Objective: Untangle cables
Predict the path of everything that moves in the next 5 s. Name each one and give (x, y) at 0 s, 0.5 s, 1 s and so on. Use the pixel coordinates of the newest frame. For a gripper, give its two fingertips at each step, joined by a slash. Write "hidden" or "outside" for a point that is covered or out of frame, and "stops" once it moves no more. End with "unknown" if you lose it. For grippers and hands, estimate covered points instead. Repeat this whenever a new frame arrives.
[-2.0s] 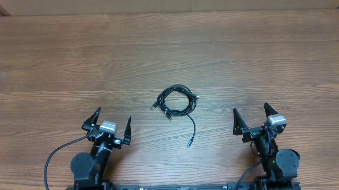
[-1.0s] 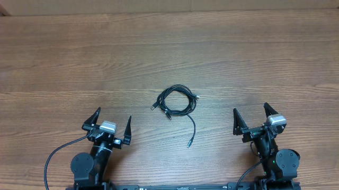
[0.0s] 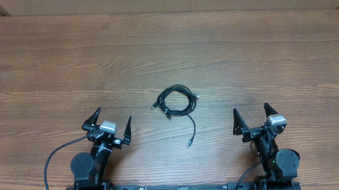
robot's left gripper: (101, 108)/(129, 116) (99, 108)/(127, 115) (96, 109)/(125, 114) (97, 108)/(126, 115) (90, 87)/(121, 96) (96, 59)/(125, 70) (153, 62)/(174, 79) (155, 82)/(170, 83) (158, 90)/(160, 89) (161, 97)/(165, 97) (161, 100)/(165, 99)
robot's right gripper: (236, 109)/(263, 104) (236, 109)/(263, 104) (238, 108)/(266, 104) (240, 109)/(268, 105) (241, 98)/(271, 93) (237, 85)/(265, 80) (228, 69)/(253, 68) (222, 70)/(244, 71) stops

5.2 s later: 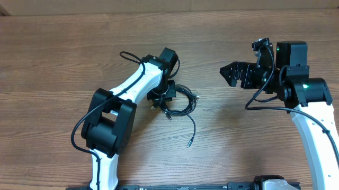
black cable bundle: (177, 103) (178, 107) (192, 69) (187, 62) (188, 61) (185, 62) (182, 69) (177, 78) (178, 80) (181, 78) (182, 77)
robot's left gripper: (161, 101)/(167, 100) (163, 106)/(163, 106) (179, 65)/(179, 65) (172, 55)/(172, 55) (180, 47)/(180, 47) (168, 42)/(168, 42) (150, 61)/(166, 60) (153, 51)/(171, 55) (172, 66)/(179, 69) (178, 66)/(178, 67) (162, 73)/(171, 75)
robot's right gripper: (222, 70)/(243, 71) (222, 72)/(243, 73) (215, 63)/(233, 68) (195, 66)/(208, 75) (198, 69)/(205, 74) (198, 72)/(198, 72) (196, 74)/(196, 74) (191, 77)/(191, 77) (191, 79)/(191, 79) (199, 77)/(199, 77) (202, 72)/(202, 72)

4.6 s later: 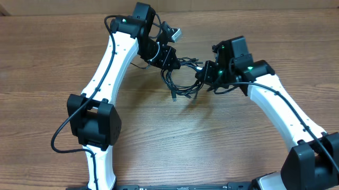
black cable bundle: (182, 78) (182, 76) (182, 75) (184, 75) (187, 77) (189, 78) (193, 74) (202, 70) (199, 63) (192, 55) (192, 52)
robot's left gripper: (177, 65)/(178, 65) (157, 71)/(170, 74) (140, 62)/(156, 64) (159, 66)/(171, 67) (170, 69)/(179, 69) (181, 71)/(187, 73) (189, 71)/(189, 71) (157, 72)/(157, 72) (163, 72)/(167, 72) (162, 54)/(168, 52) (171, 60)/(177, 57)
robot's right gripper: (199, 77)/(199, 77) (205, 71)/(205, 71) (196, 70)/(196, 70) (196, 67)/(196, 67) (196, 67)/(196, 67) (197, 67)/(197, 67) (197, 54)/(197, 54) (216, 57)/(216, 57) (209, 47)/(209, 47) (203, 38)/(203, 38) (204, 38)/(204, 38)

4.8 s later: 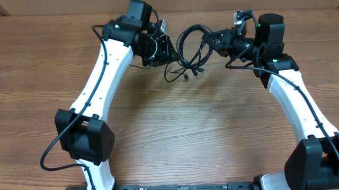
black cable bundle: (192, 52) (193, 53) (193, 54) (193, 55) (194, 55) (194, 56) (194, 57) (194, 63) (186, 67) stops
robot's left gripper: (172, 60)/(178, 58) (170, 56)/(177, 52) (164, 55)/(170, 53) (179, 63)/(185, 63) (174, 64)/(180, 63) (176, 67)/(182, 65) (162, 81)/(169, 80) (154, 61)/(169, 60) (164, 41)/(176, 45) (168, 40)/(176, 46) (166, 43)/(173, 47)
robot's right gripper: (204, 38)/(204, 38) (204, 39)/(204, 39) (204, 40)/(204, 40) (203, 41)/(203, 41) (203, 41)/(203, 41) (203, 41)/(203, 41) (204, 44)/(204, 44) (202, 46)/(202, 46) (193, 50)/(193, 50) (193, 51)/(193, 51) (193, 45)/(193, 45)

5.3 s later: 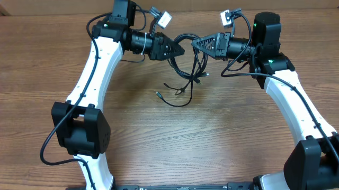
black cable bundle: (186, 63) (177, 65) (172, 73) (170, 77) (170, 78) (173, 79) (173, 79) (176, 78) (171, 78) (169, 61) (160, 45)
robot's left gripper: (181, 49)/(183, 51) (173, 53)/(173, 53) (166, 58)/(166, 58) (165, 62)/(165, 62) (166, 63)/(166, 63) (164, 63)/(164, 63) (165, 64)/(165, 64) (169, 63)/(169, 63) (166, 65)/(166, 65) (161, 51)/(161, 52) (146, 23)/(146, 23)
robot's right gripper: (193, 44)/(193, 44) (198, 42)/(203, 46) (188, 56)/(194, 58) (185, 63)/(190, 63) (179, 67)/(182, 67) (201, 52)/(201, 52) (216, 61)/(226, 65) (197, 70)/(208, 72) (221, 75)/(233, 80) (199, 56)/(214, 56) (180, 53)/(192, 45)

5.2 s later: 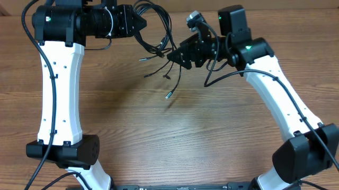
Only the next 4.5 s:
black cable bundle: (156, 39) (155, 48) (155, 47) (152, 42) (151, 40) (149, 43) (146, 47) (144, 49) (150, 46) (157, 49)
robot's left gripper: (145, 23)/(145, 23) (146, 36)/(146, 36) (139, 27)/(139, 27) (133, 27)/(133, 27) (126, 38)/(126, 38) (130, 37)/(130, 37) (129, 37)/(130, 37) (140, 41)/(140, 41) (148, 47)/(148, 47) (154, 51)/(154, 51)
robot's right gripper: (169, 56)/(179, 46) (167, 52)/(175, 44) (167, 54)/(173, 47) (175, 47)/(175, 47) (187, 24)/(187, 24) (165, 58)/(165, 58) (146, 89)/(146, 89) (148, 69)/(148, 69) (158, 51)/(158, 51) (153, 47)/(163, 45)

